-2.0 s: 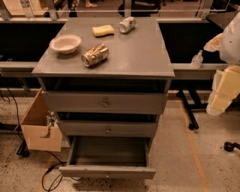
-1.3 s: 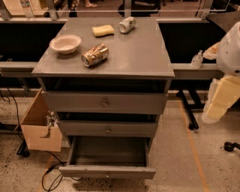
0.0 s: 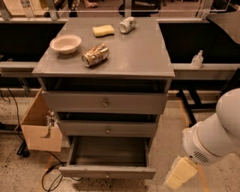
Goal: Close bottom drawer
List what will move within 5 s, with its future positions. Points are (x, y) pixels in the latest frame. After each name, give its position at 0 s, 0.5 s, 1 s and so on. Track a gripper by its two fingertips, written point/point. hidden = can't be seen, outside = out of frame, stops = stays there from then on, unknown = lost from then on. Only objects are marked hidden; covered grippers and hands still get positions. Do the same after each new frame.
robot gripper: (183, 132)/(168, 185) (179, 135)/(170, 188) (165, 138)/(171, 190) (158, 143)/(170, 190) (150, 149)/(168, 190) (142, 154)/(166, 190) (134, 159)/(162, 190) (130, 163)/(160, 190) (128, 165)/(159, 190) (127, 168)/(157, 190) (125, 177)/(152, 190)

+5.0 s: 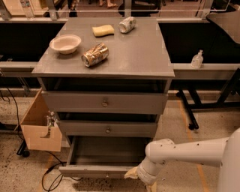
robot gripper: (125, 177)/(152, 190) (130, 185)/(142, 190) (134, 188)/(136, 190) (133, 185)/(135, 187) (133, 184)/(135, 186) (132, 184)/(134, 186) (131, 182)/(134, 184) (131, 179)/(134, 181) (131, 177)/(134, 180) (131, 175)/(133, 178) (130, 173)/(133, 175)

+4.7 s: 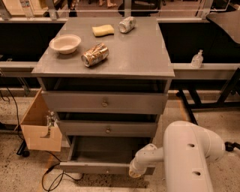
gray wooden drawer with knob: (108, 155) (108, 153) (108, 151) (108, 149) (108, 147) (108, 146) (109, 145) (109, 144) stops
robot gripper: (130, 175)/(133, 177) (130, 172)/(133, 174) (129, 170)/(132, 172) (128, 166)/(131, 168) (127, 161)/(130, 164) (126, 159)/(129, 161) (126, 157)/(128, 159) (125, 156)/(127, 158) (125, 155)/(127, 157) (125, 154)/(128, 156) (126, 152)/(128, 155)

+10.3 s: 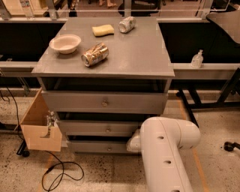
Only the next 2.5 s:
robot gripper: (127, 149)/(130, 151) (126, 149)/(132, 152) (123, 149)/(140, 153) (125, 149)/(136, 152) (130, 151)/(133, 153) (132, 153)/(134, 156)

